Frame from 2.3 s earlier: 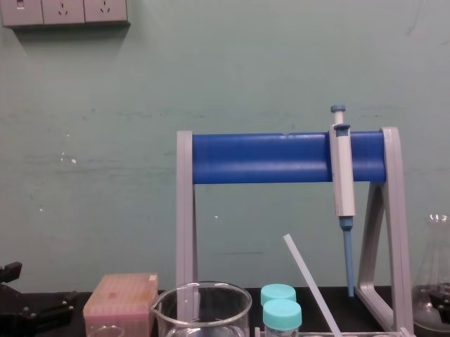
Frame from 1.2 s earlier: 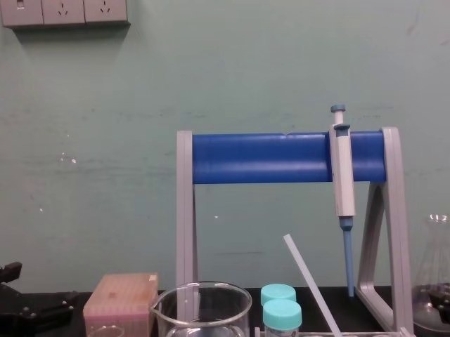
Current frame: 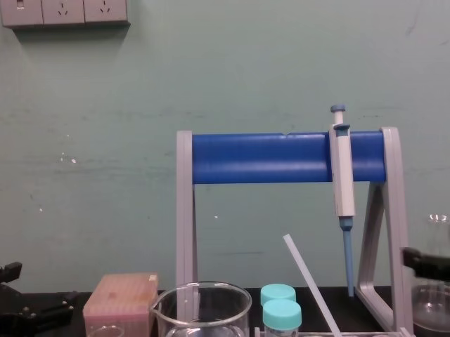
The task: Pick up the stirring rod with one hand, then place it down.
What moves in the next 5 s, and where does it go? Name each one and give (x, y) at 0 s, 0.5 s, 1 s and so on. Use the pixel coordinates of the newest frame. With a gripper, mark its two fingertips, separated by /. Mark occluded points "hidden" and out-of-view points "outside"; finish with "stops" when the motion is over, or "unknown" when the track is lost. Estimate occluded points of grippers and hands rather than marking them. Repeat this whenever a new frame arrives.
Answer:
white stirring rod: (330, 319) (330, 319) (330, 319) (330, 319) (330, 319) (330, 319) (330, 316) (332, 285) (354, 208) (391, 168) (429, 164)
right black gripper: (406, 257)/(449, 237) (337, 256)/(377, 235) (290, 272)/(327, 249) (278, 275)/(312, 254) (273, 275)/(304, 256) (275, 272)/(296, 259) (283, 267)/(293, 259) (294, 230)/(301, 225) (327, 149)/(335, 145) (369, 107)/(378, 104) (407, 102)/(416, 99)

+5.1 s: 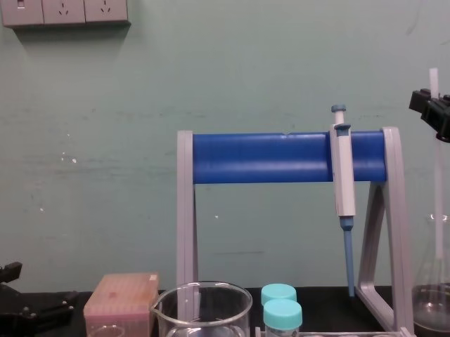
white stirring rod: (437, 164) (429, 168) (423, 171) (421, 174) (419, 176) (417, 178) (406, 188) (383, 210) (359, 232) (347, 250) (341, 267)
right black gripper: (415, 101)/(424, 98) (407, 105)/(416, 102) (400, 108)/(410, 105) (397, 111)/(407, 108) (395, 114)/(405, 110) (392, 116)/(402, 112) (382, 127)/(391, 123) (356, 150)/(366, 146) (331, 173)/(340, 169) (318, 192)/(327, 188) (312, 207)/(321, 203)

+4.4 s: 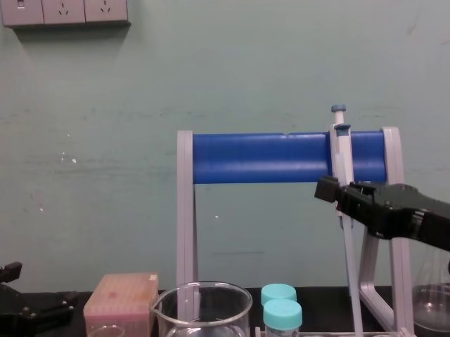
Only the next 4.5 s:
white stirring rod: (349, 248) (341, 260) (343, 292) (344, 306) (339, 307) (328, 320) stops
right black gripper: (320, 190)/(328, 185) (312, 201)/(321, 197) (312, 233)/(321, 228) (312, 247)/(321, 242) (306, 250)/(320, 240) (297, 253)/(321, 236) (297, 261)/(328, 237) (392, 256)/(430, 237) (419, 264)/(449, 245) (420, 265)/(449, 246)

